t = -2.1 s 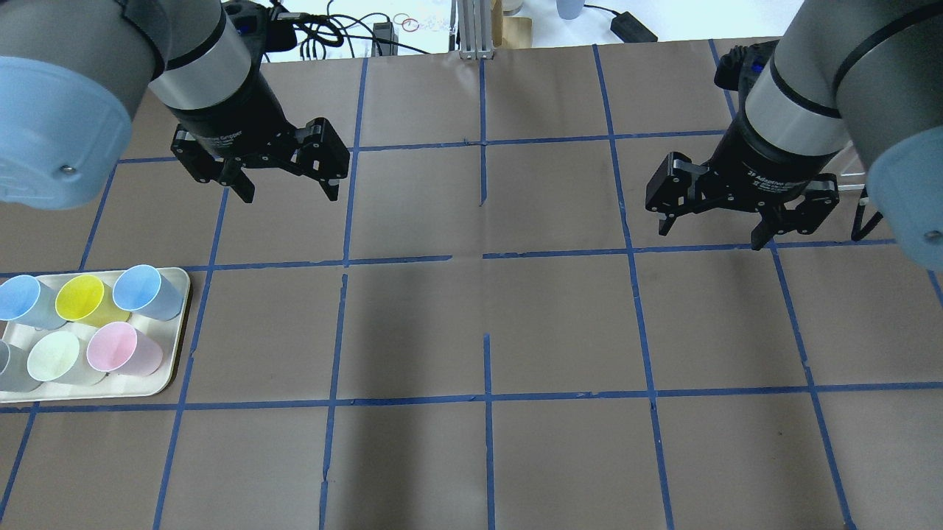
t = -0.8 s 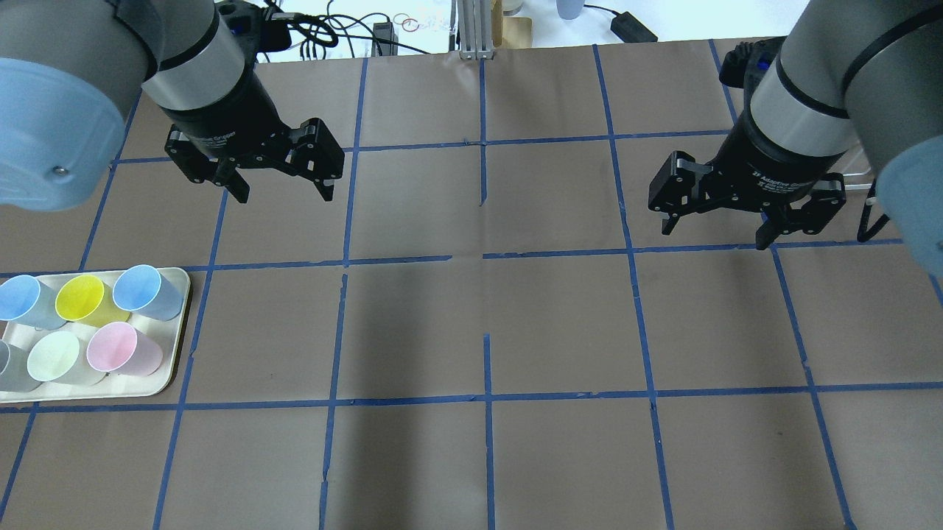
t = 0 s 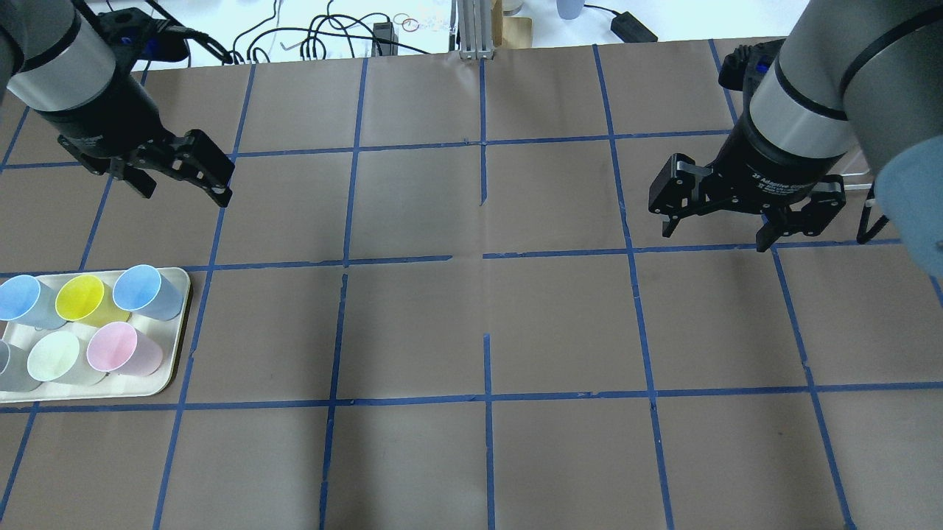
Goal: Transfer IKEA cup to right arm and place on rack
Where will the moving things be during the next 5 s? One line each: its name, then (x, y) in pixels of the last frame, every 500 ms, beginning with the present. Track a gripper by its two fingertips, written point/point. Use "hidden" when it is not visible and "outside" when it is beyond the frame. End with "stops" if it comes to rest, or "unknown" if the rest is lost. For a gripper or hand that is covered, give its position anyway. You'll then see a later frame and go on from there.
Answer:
light blue plastic cup: (147, 293) (147, 293) (147, 293) (147, 293) (147, 293) (148, 281) (149, 265) (189, 245) (268, 198) (351, 127) (413, 83)
robot's left gripper: (154, 192)/(224, 199) (92, 213)/(148, 229) (84, 238)/(122, 268) (99, 252)/(129, 283) (117, 263)/(143, 290) (132, 275)/(138, 281) (128, 258)/(129, 259) (160, 241)/(161, 242) (246, 211)/(247, 210) (328, 148)/(328, 147) (395, 107)/(395, 104)
robot's right gripper: (671, 230)/(755, 244) (670, 231)/(754, 244) (668, 231)/(751, 245) (665, 230)/(748, 245) (650, 225)/(731, 240) (605, 203)/(677, 224) (537, 155)/(595, 197) (501, 62)/(536, 137) (507, 19)/(514, 106) (511, 46)/(511, 124) (511, 42)/(508, 122)

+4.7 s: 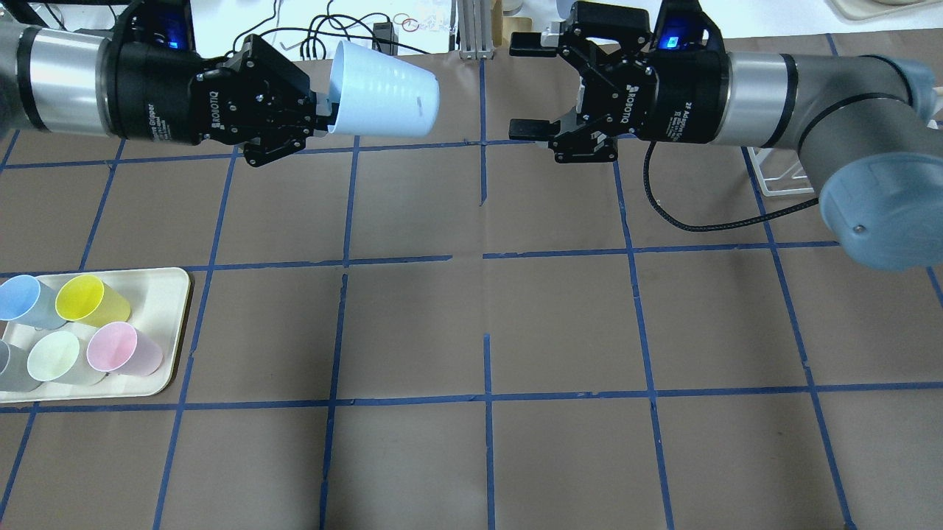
light blue plastic cup: (382, 93) (444, 74) (467, 83) (477, 90) (477, 90) (476, 92) (473, 97) (476, 95) (538, 63) (619, 103) (706, 168)
robot's left gripper: (361, 121)/(361, 120) (420, 107)/(420, 104) (450, 128)/(450, 125) (452, 127)/(452, 124) (451, 128)/(452, 126) (451, 130)/(452, 127) (451, 131)/(452, 127) (438, 158)/(449, 92) (428, 166)/(441, 77) (396, 195)/(428, 127) (308, 233)/(365, 199)
robot's right gripper: (510, 47)/(510, 125) (511, 38)/(506, 120) (508, 34)/(503, 124) (506, 42)/(500, 142) (505, 45)/(498, 150) (502, 51)/(496, 154) (498, 59)/(493, 148) (496, 65)/(491, 142) (559, 29)/(550, 107) (637, 58)/(635, 125) (701, 154)/(731, 195)

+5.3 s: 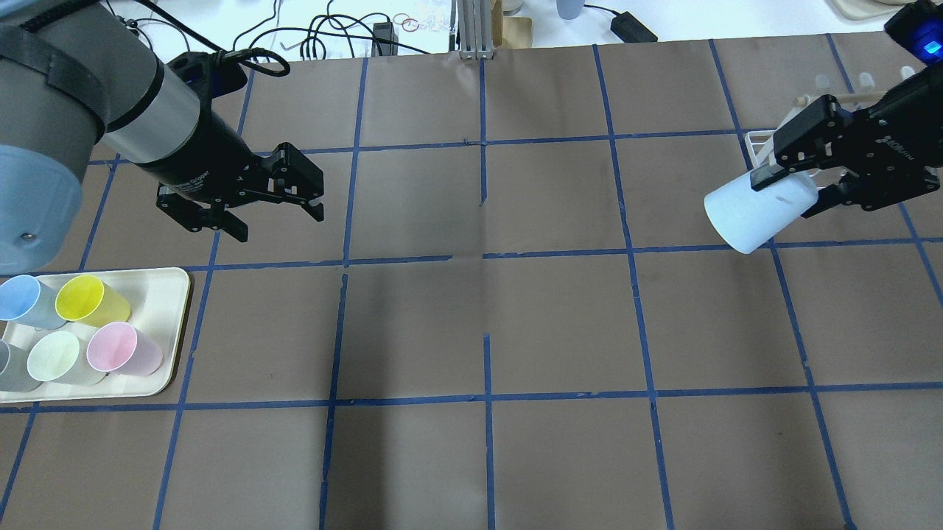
light blue plastic cup: (759, 209) (796, 186) (833, 162) (855, 146) (863, 138) (871, 130) (858, 139) (848, 148) (838, 156) (829, 163) (828, 160)
robot's left gripper: (251, 234)/(319, 214) (221, 214)/(296, 207) (231, 192)/(305, 189) stops
robot's right gripper: (754, 183)/(797, 208) (818, 189)/(872, 197) (835, 154)/(887, 154) (849, 127)/(901, 120) (862, 110)/(913, 102) (862, 115)/(912, 110) (852, 124)/(900, 119) (842, 133)/(889, 130) (837, 142)/(882, 139) (828, 147)/(877, 145) (834, 140)/(899, 137)

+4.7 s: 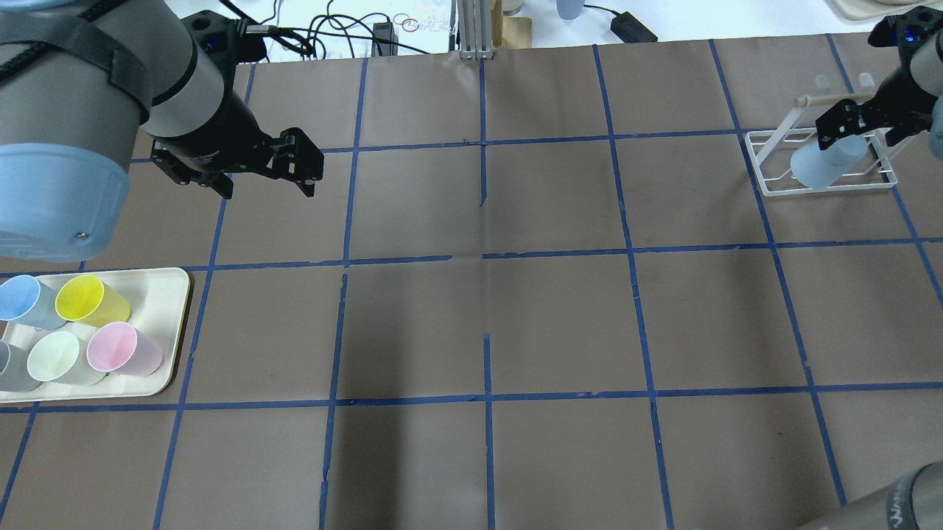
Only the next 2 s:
robot's right gripper: (827, 142)/(890, 139) (836, 147)/(906, 144) (790, 166)/(870, 170) (699, 192)/(783, 200) (682, 216)/(769, 224)

